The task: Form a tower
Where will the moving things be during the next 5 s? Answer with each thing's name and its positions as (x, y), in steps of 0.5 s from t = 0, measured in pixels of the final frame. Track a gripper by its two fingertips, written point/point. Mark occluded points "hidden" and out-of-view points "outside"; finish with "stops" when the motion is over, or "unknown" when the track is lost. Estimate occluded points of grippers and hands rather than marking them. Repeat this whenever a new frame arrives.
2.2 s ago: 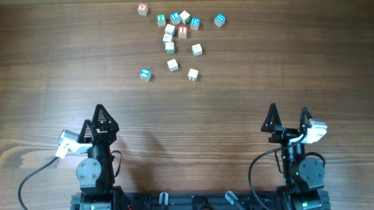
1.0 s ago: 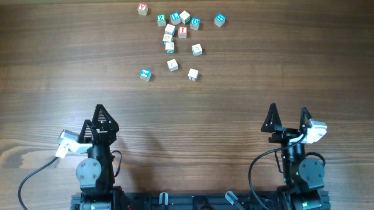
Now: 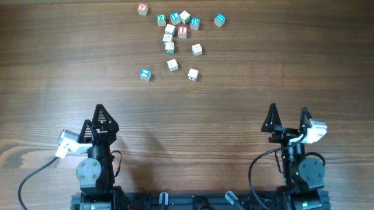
blue number 2 block: (146, 75) (146, 75) (146, 75) (146, 75) (146, 75) (146, 75) (146, 75) (146, 75) (146, 75) (153, 79) (176, 92)
robot's left gripper: (88, 120)/(99, 106) (88, 120)/(99, 106) (87, 120)/(99, 106) (61, 106)/(80, 88) (102, 79)/(124, 61) (111, 57)/(111, 57) (119, 56)/(136, 50) (137, 75)/(154, 72) (139, 74)/(151, 73) (148, 77)/(156, 77) (175, 91)/(181, 91)

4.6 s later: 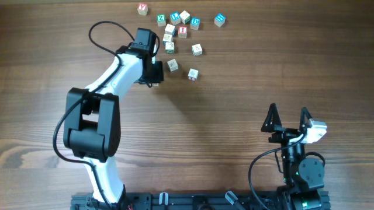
blue number 2 block: (154, 80) (182, 95) (185, 98) (183, 100) (179, 101) stops
white wooden block: (172, 65) hidden hidden hidden hidden hidden hidden (171, 67) (173, 75) (176, 86) (179, 98)
robot's left gripper: (151, 79)/(158, 78) (179, 94)/(185, 94) (182, 97)/(189, 97) (180, 99)/(187, 99) (176, 101)/(184, 100) (170, 90)/(185, 89) (163, 55)/(178, 51) (166, 65)/(174, 63) (164, 56)/(169, 55) (173, 84)/(178, 83) (177, 96)/(182, 96)

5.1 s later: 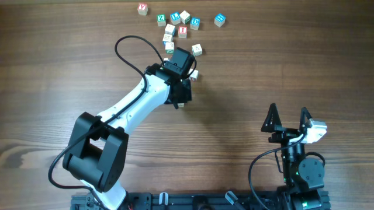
robot's left gripper: (177, 97)/(182, 97) (177, 97)/(182, 97) (176, 97)/(183, 97) (176, 97)/(183, 96) (174, 97)/(183, 97) (174, 98)/(182, 97) (174, 99)/(183, 98) (185, 50)/(187, 50) (187, 71)/(199, 71) (188, 73)/(196, 74) (188, 74)/(195, 75)

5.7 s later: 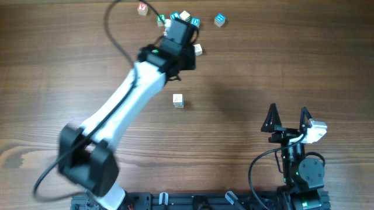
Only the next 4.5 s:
robot's left gripper: (181, 57)/(188, 57) (172, 93)/(179, 93) (175, 96)/(181, 95) (168, 97)/(191, 97) (171, 102)/(191, 103) (176, 103)/(185, 104) (167, 102)/(193, 103) (170, 93)/(189, 93) (174, 98)/(189, 98) (176, 99)/(187, 99)

